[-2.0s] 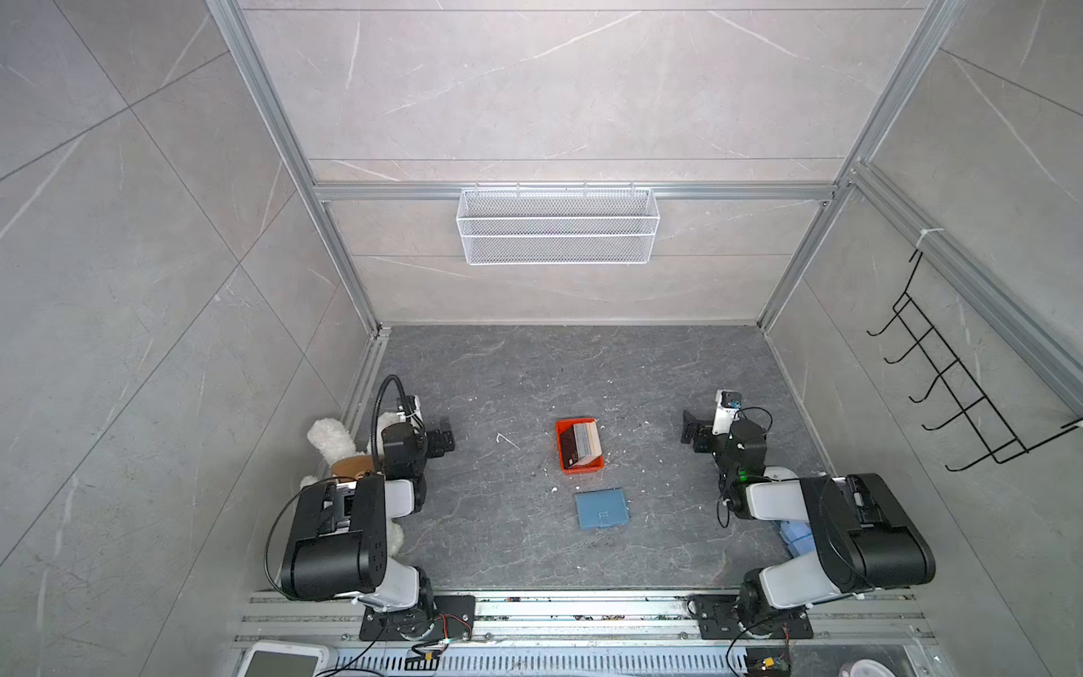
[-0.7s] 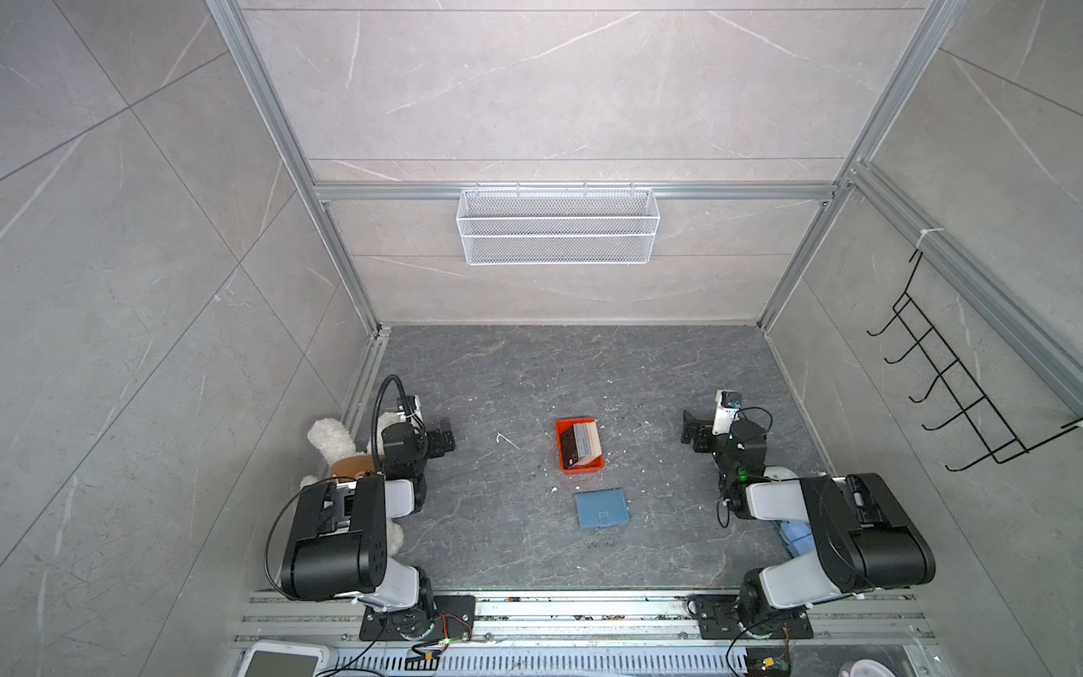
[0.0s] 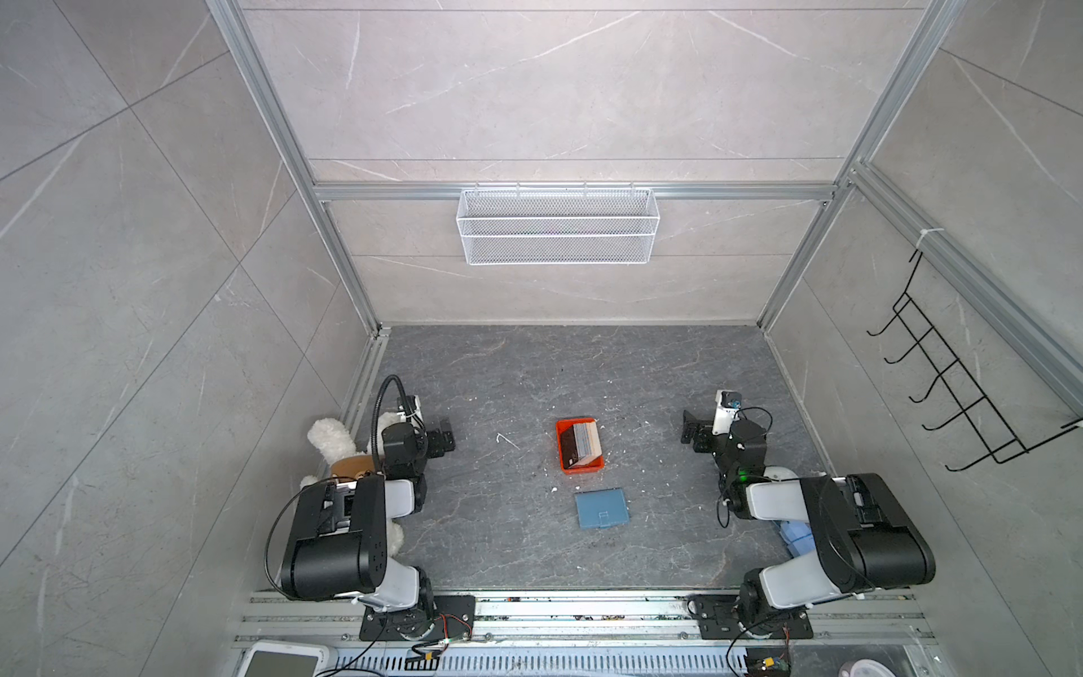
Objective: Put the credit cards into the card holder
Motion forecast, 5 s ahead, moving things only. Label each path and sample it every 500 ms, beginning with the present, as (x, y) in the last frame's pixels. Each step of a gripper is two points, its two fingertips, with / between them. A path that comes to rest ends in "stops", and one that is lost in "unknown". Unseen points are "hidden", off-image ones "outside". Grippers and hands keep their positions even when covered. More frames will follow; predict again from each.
left gripper: (452, 440)/(447, 421) (455, 443)/(450, 423) (465, 427)/(460, 404) (509, 459)/(514, 430) (546, 497)/(557, 473) (571, 510)/(580, 493) (583, 512)/(592, 500) (590, 514)/(600, 503) (595, 510)/(602, 502) (595, 504)/(598, 498) (582, 504)/(584, 498)
right gripper: (684, 438)/(685, 413) (686, 440)/(688, 413) (696, 414)/(700, 385) (672, 446)/(664, 414) (646, 496)/(628, 466) (632, 514)/(618, 494) (630, 518)/(622, 500) stops

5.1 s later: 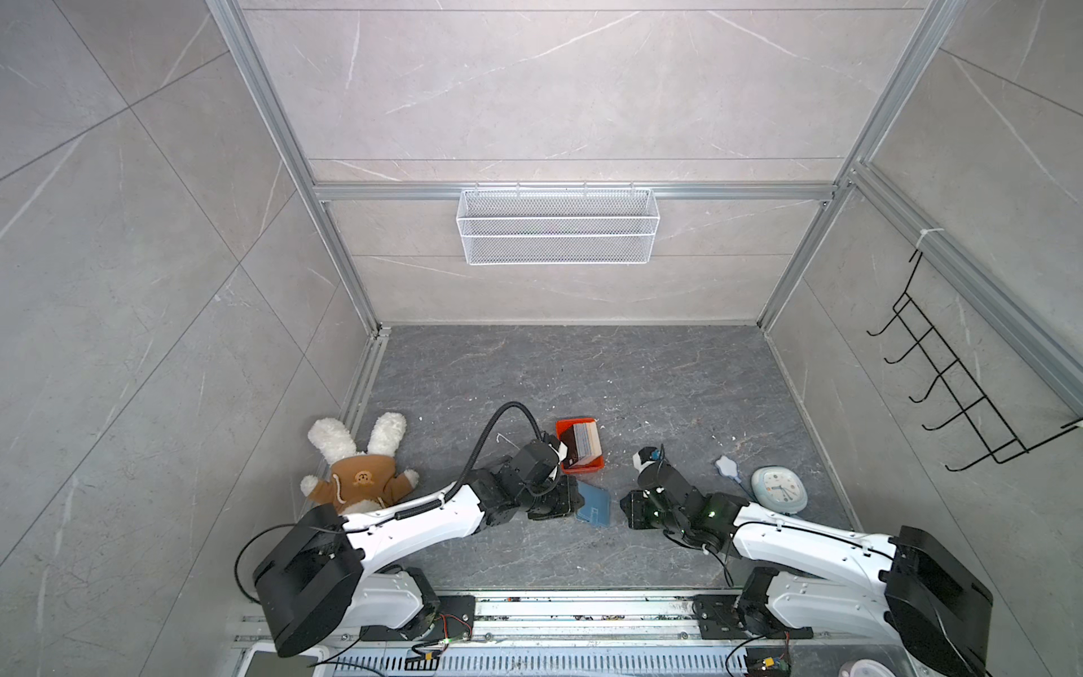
blue card holder: (589, 501) (550, 501) (544, 500) (554, 504) (557, 504) (557, 504) (557, 505) (562, 509) (574, 516) (586, 524) (589, 526)
left gripper: (580, 504)/(582, 498) (548, 503)/(551, 495) (538, 500)/(547, 496) (544, 496)/(564, 498) (543, 489)/(565, 487) (546, 480)/(558, 472) (549, 481)/(556, 471) (553, 493)/(559, 485) (560, 511)/(567, 502) (568, 528)/(575, 518) (578, 533)/(584, 524)
right gripper: (630, 520)/(619, 503) (631, 514)/(618, 494) (635, 513)/(623, 493) (632, 516)/(620, 496) (616, 521)/(603, 503) (589, 527)/(581, 513) (576, 531)/(568, 519) (578, 533)/(570, 521) (592, 532)/(584, 519) (606, 532)/(599, 517) (609, 535)/(602, 522)

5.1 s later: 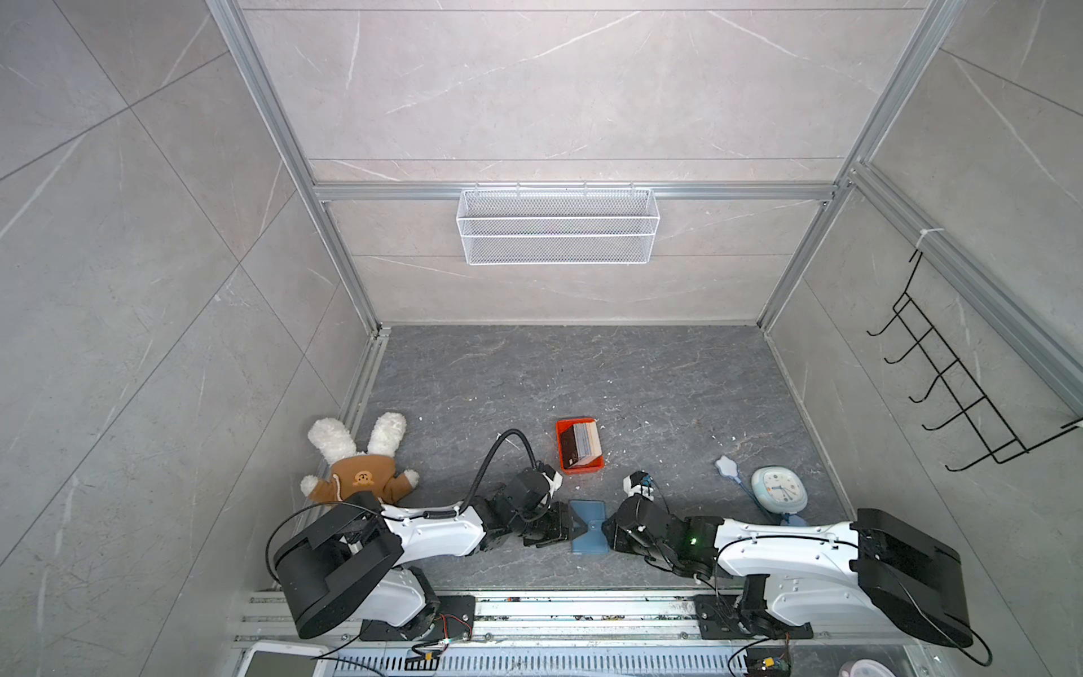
right gripper: (609, 537)/(602, 525) (606, 535)/(599, 525) (606, 535)/(599, 523) (603, 534)/(597, 521) (600, 532)/(594, 518) (597, 531)/(591, 516) (592, 526)/(585, 513) stops

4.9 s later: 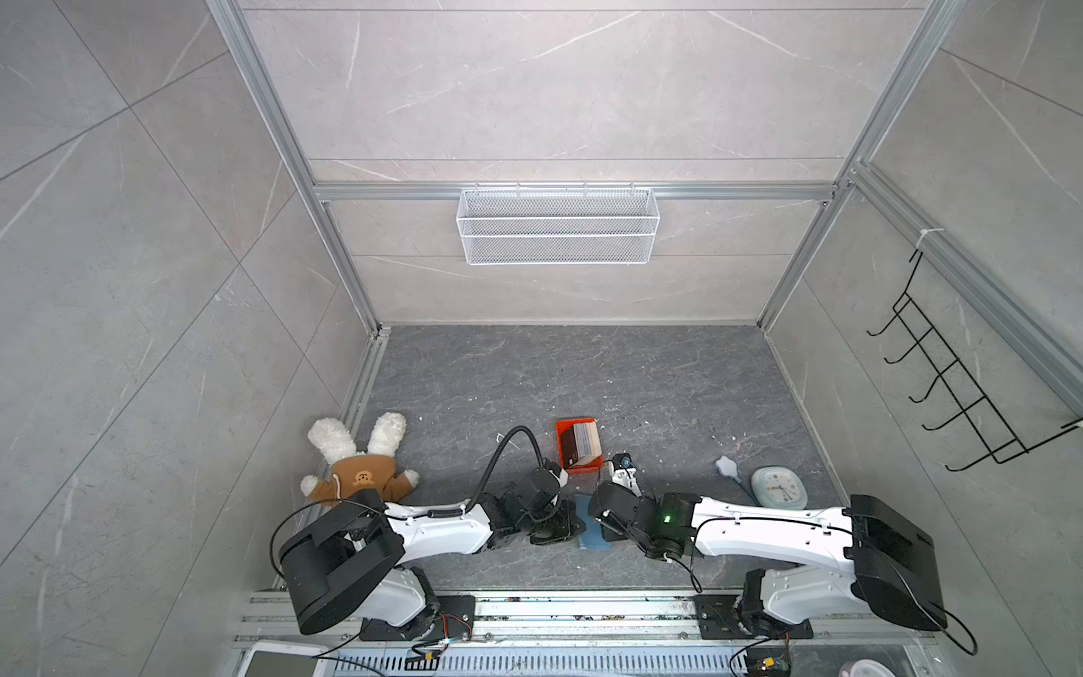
left gripper: (580, 533)/(585, 525) (584, 533)/(588, 524) (587, 528)/(590, 520) (584, 528)/(587, 520) (580, 530)/(585, 520) (580, 530)/(585, 520) (579, 530)/(584, 519) (582, 526)/(586, 516) (584, 525)/(586, 511) (586, 523)/(587, 506) (587, 521)/(587, 501)
right gripper: (597, 521)/(591, 509) (601, 523)/(595, 511) (599, 525)/(594, 511) (594, 528)/(589, 515) (591, 533)/(586, 521) (594, 537)/(589, 525) (597, 542)/(592, 530) (598, 541)/(593, 529) (606, 538)/(602, 524) (615, 535)/(611, 519) (624, 531)/(620, 513)

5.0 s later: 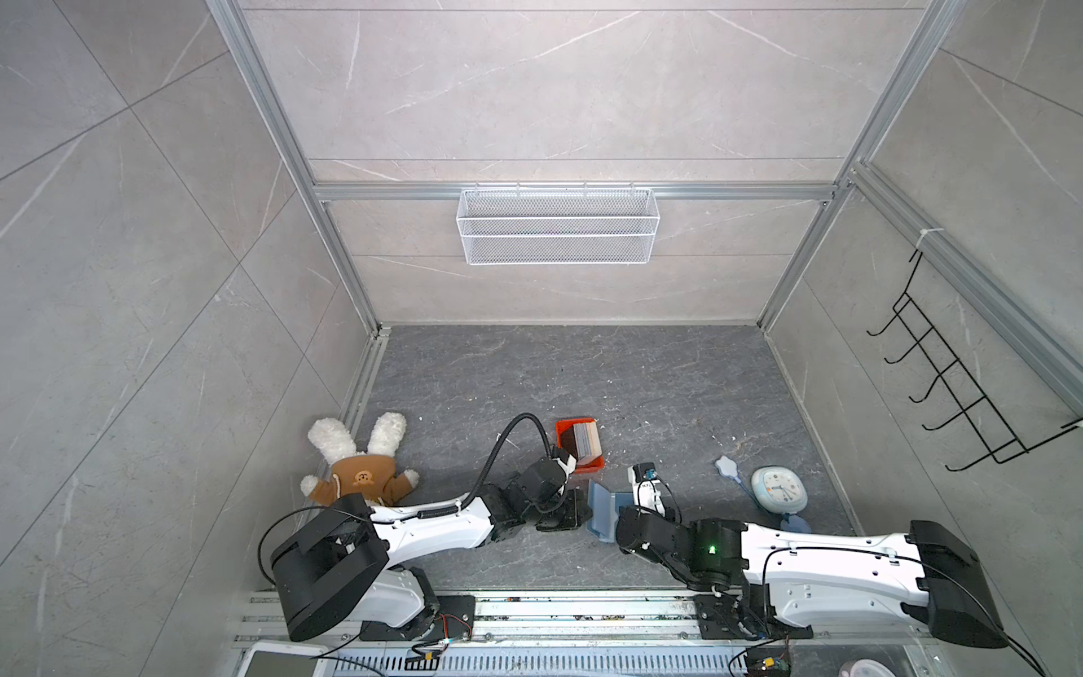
left gripper: (587, 521)/(587, 501) (585, 520)/(585, 494) (594, 515)/(592, 489) (607, 520)/(609, 496) (598, 524)/(598, 497) (589, 526)/(588, 499) (585, 522)/(584, 497) (583, 517)/(582, 495) (580, 511)/(580, 493) (579, 517)/(580, 499) (577, 525)/(580, 508)
right gripper: (623, 531)/(619, 515) (636, 525)/(623, 491) (640, 528)/(624, 494) (640, 533)/(626, 504) (635, 530)/(622, 503) (624, 531)/(610, 508) (615, 531)/(602, 512) (607, 531)/(595, 516) (599, 531)/(589, 520) (610, 531)/(602, 517) (621, 529)/(614, 514)

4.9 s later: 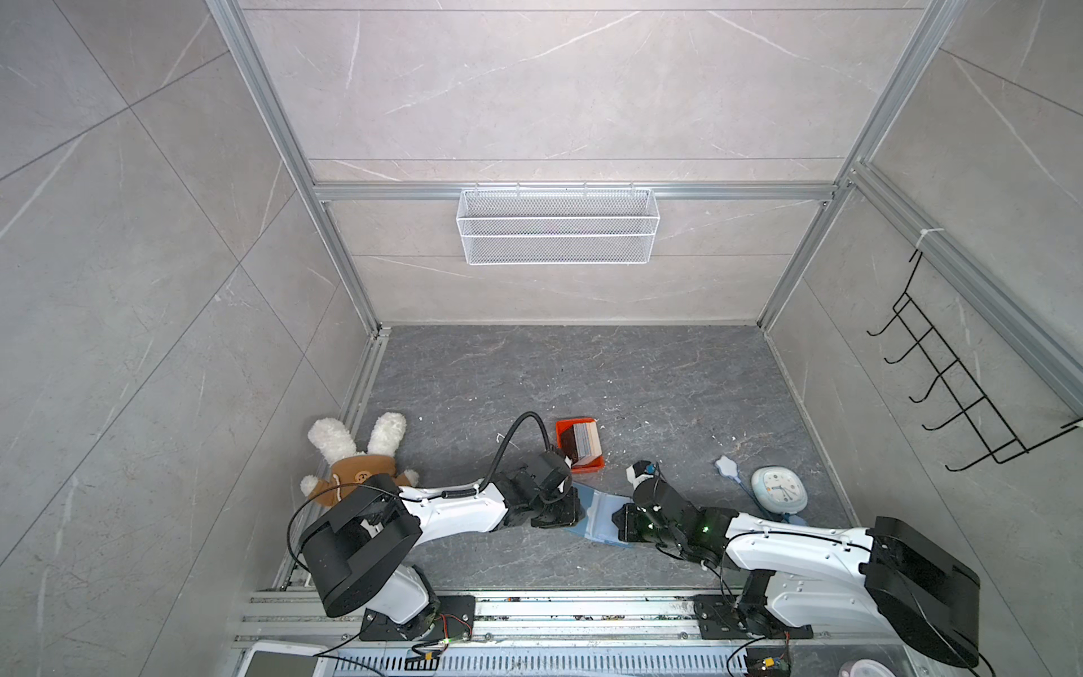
left gripper: (577, 521)/(580, 504) (576, 533)/(581, 518) (580, 520)/(589, 510) (579, 523)/(588, 513) (583, 530)/(593, 519) (596, 520)/(605, 510) (597, 523)/(605, 513) (594, 528)/(602, 518) (593, 529)/(602, 518) (589, 519)/(596, 509) (574, 480)/(580, 468)
right gripper: (619, 530)/(613, 515) (625, 528)/(618, 512) (626, 526)/(621, 509) (626, 526)/(621, 509) (628, 527)/(623, 510) (630, 531)/(625, 516) (631, 533)/(625, 518) (630, 533)/(624, 517) (629, 531)/(622, 516) (626, 520)/(619, 505) (605, 485)/(599, 467)

